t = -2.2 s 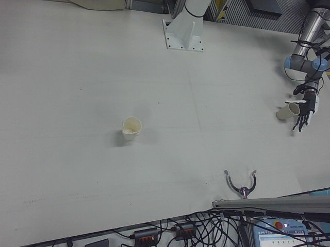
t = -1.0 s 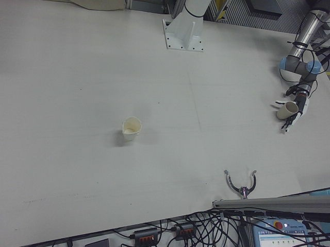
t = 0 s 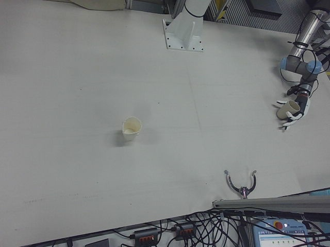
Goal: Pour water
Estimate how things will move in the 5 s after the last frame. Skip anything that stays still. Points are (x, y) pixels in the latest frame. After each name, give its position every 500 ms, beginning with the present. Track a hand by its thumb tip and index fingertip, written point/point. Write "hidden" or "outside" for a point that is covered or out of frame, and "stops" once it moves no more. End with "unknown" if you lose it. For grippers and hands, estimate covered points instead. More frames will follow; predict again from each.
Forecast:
beige paper cup: (288, 110) (300, 106) (309, 102) (311, 101) stops
left robot hand: outside outside outside outside (87, 87)/(52, 132) (130, 103)/(114, 141) (141, 108)/(130, 144) (137, 106)/(122, 146) (133, 104)/(115, 147) (132, 108)/(114, 147) (133, 113)/(115, 146)
right robot hand: (277, 101)/(287, 113) (289, 101)/(299, 109) (298, 98)/(307, 106) (298, 92)/(309, 104) (298, 88)/(310, 103) stops

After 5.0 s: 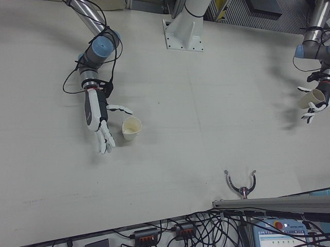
cream paper cup with crumpled rim: (131, 129) (131, 129) (131, 129) (131, 129) (132, 129) (132, 128) (133, 128) (134, 126) (135, 123) (137, 120) (140, 116)
beige paper cup: (311, 99) (311, 100) (311, 100) (311, 101) (310, 101) (310, 101) (310, 101) (310, 101) (309, 101) (309, 100) (301, 99)
left robot hand: (133, 113)/(114, 146) (135, 114)/(119, 146) (138, 115)/(123, 146) (141, 116)/(128, 146) (143, 116)/(132, 146) (144, 116)/(132, 146) (144, 116)/(133, 145) (145, 116)/(134, 145) (147, 115)/(137, 144) (149, 113)/(139, 143) (153, 110)/(145, 140)
right robot hand: (298, 87)/(309, 103) (298, 88)/(309, 103) (297, 88)/(309, 104) (297, 89)/(309, 104) (297, 89)/(308, 104) (297, 89)/(308, 105) (297, 89)/(308, 105) (296, 89)/(308, 105) (296, 89)/(307, 104) (295, 88)/(306, 103) (288, 87)/(298, 103)

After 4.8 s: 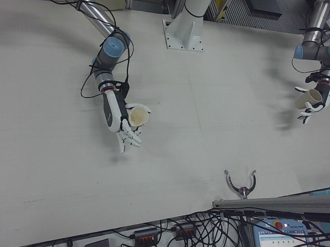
cream paper cup with crumpled rim: (138, 118) (146, 110) (154, 103) hidden hidden (200, 72) (196, 70) (189, 68) (172, 76) (156, 85) (140, 93)
beige paper cup: (308, 99) (283, 99) (257, 99) (230, 91) (211, 85) (207, 84) (215, 88) (229, 95) (255, 104) (280, 113) (305, 122)
left robot hand: (151, 112)/(141, 142) (160, 106)/(155, 135) (171, 99)/(171, 127) (197, 79)/(211, 97) (213, 67)/(234, 79) (210, 67)/(224, 83) (206, 65)/(222, 85) (202, 63)/(223, 86) (182, 69)/(198, 99) (162, 76)/(172, 111) (143, 82)/(149, 123)
right robot hand: (295, 87)/(306, 103) (273, 86)/(279, 102) (250, 84)/(251, 101) (223, 77)/(223, 93) (205, 73)/(204, 87) (203, 72)/(201, 87) (211, 75)/(208, 90) (225, 79)/(222, 97) (248, 89)/(249, 107) (271, 99)/(277, 117) (293, 108)/(303, 127)

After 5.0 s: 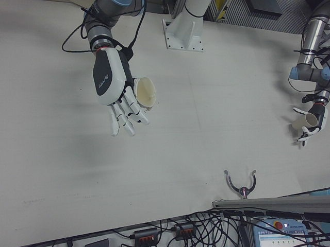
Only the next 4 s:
cream paper cup with crumpled rim: (140, 93) (140, 93) (140, 93) (132, 103) (121, 115) (110, 127) (96, 127) (95, 134) (94, 138)
left robot hand: (143, 82)/(148, 123) (143, 82)/(149, 123) (143, 82)/(149, 123) (137, 94)/(140, 131) (129, 108)/(128, 140) (120, 123)/(116, 150) (106, 123)/(97, 152) (112, 114)/(94, 151) (115, 110)/(94, 151)
right robot hand: (293, 108)/(303, 127) (294, 107)/(306, 133) (294, 107)/(309, 139) (301, 105)/(315, 138) (309, 102)/(320, 135) (316, 100)/(326, 132) stops

